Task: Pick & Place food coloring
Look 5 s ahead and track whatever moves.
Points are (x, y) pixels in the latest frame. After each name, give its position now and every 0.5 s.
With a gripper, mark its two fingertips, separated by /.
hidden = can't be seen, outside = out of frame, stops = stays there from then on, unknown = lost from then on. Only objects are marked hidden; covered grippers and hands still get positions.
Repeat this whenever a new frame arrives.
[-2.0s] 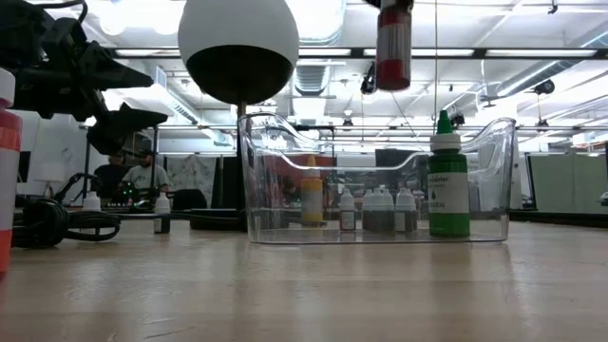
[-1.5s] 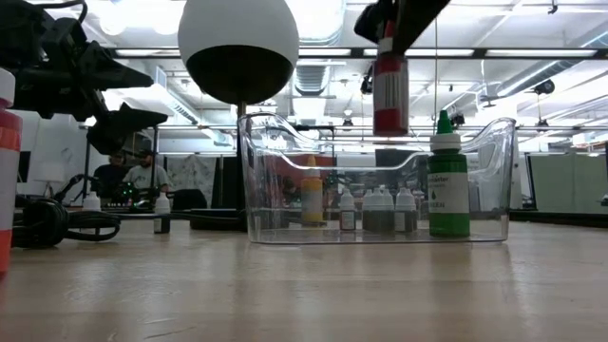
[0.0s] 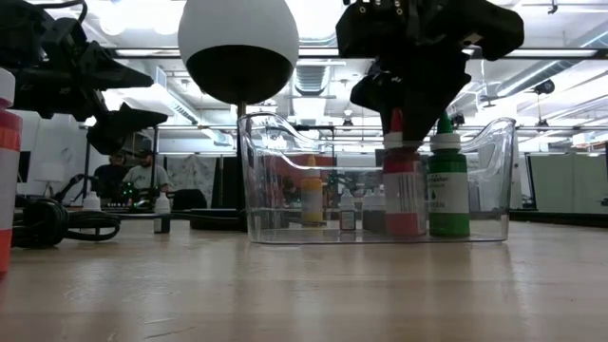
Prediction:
robot's right gripper: (409, 148)/(395, 153) (413, 98)/(390, 115) (410, 28)/(389, 55) (428, 36)/(416, 60) (424, 69)/(421, 86) (375, 95)/(377, 106) (334, 121)/(337, 131) (314, 147)/(316, 157) (310, 158)/(314, 168) (301, 167)/(307, 176) (301, 173)/(308, 180)

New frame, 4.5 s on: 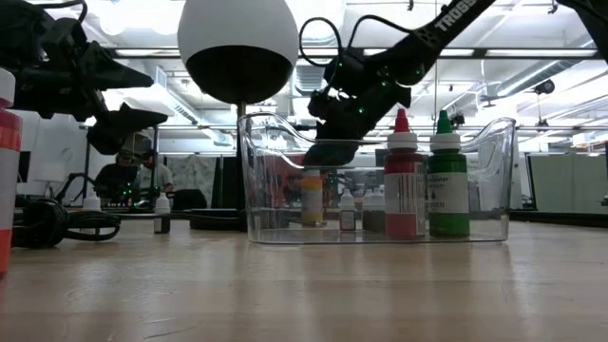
yellow food coloring bottle: (312, 194) (312, 194) (313, 193) (326, 180) (351, 135) (374, 75) (371, 61) (362, 58) (352, 56) (361, 91) (370, 133)
robot's right gripper: (301, 167)/(307, 176) (301, 173)/(308, 180) (304, 177)/(308, 181) (317, 166)/(319, 168) (338, 116)/(340, 118) (366, 53)/(365, 60) outside/(386, 1) outside (349, 11)/(337, 23) (359, 55)/(346, 65) (367, 89)/(353, 97)

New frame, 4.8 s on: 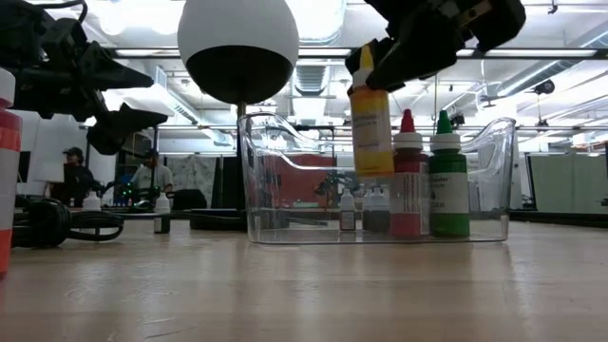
yellow food coloring bottle: (371, 118) (370, 157) (373, 167) (376, 178) stops
robot's right gripper: (368, 82)/(355, 90) (365, 119)/(352, 126) (362, 135)/(348, 141) (377, 123)/(352, 135) (388, 117)/(356, 133) (390, 115)/(356, 131) (376, 40)/(349, 64) outside outside outside (472, 50)/(462, 78)

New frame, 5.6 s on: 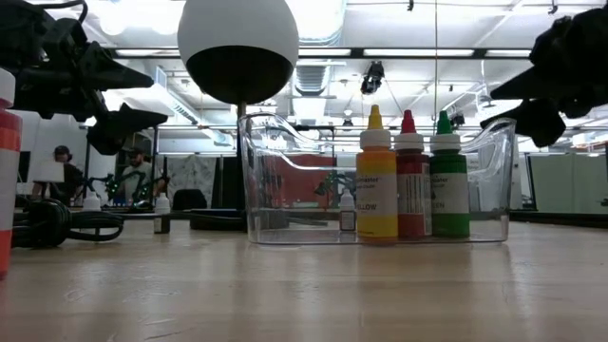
robot's left gripper: (163, 117)/(153, 87) (163, 117)/(153, 87) (163, 117)/(153, 87) (163, 117)/(153, 87) (163, 117)/(153, 87) (163, 117)/(153, 87) (163, 117)/(153, 87) (162, 119)/(155, 85) (162, 125)/(155, 95) (159, 131)/(153, 100) (151, 97)/(159, 67)
robot's right gripper: (490, 97)/(481, 125) (493, 77)/(479, 104) stops

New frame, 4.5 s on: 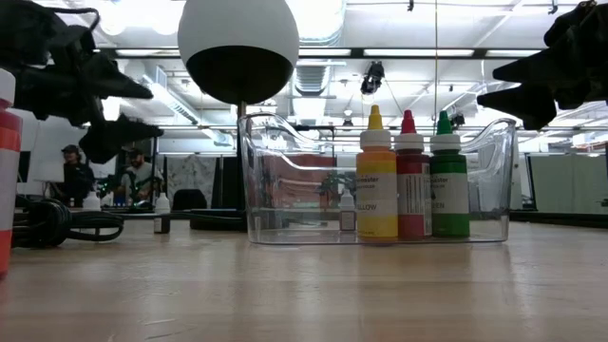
robot's left gripper: (159, 131)/(153, 100) (151, 97)/(159, 67) (154, 52)/(165, 12) (127, 4)/outside outside (162, 33)/outside (174, 86)/(207, 62) (162, 120)/(194, 113) (156, 156)/(189, 149) (158, 180)/(191, 177) (162, 197)/(195, 192)

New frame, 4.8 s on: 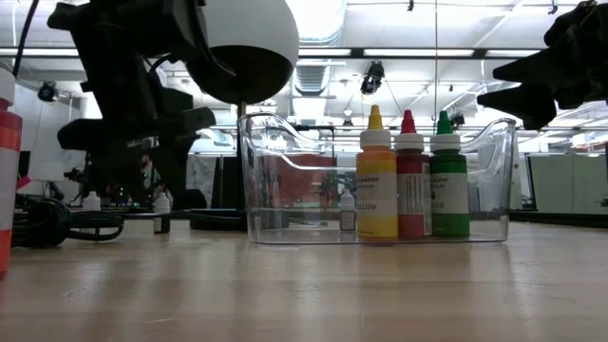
small dark dropper bottle with white cap: (162, 215) (162, 215) (162, 215) (162, 215) (163, 215) (163, 215) (165, 202) (160, 149) (166, 77) (192, 24) (258, 55)
robot's left gripper: (159, 198)/(192, 191) (166, 209)/(196, 207) (166, 203)/(194, 201) (168, 204)/(182, 203) (172, 204)/(179, 203) (173, 204)/(176, 204) (176, 194)/(179, 193) (168, 132)/(171, 131) (152, 40)/(153, 37) outside (268, 26)/(270, 23)

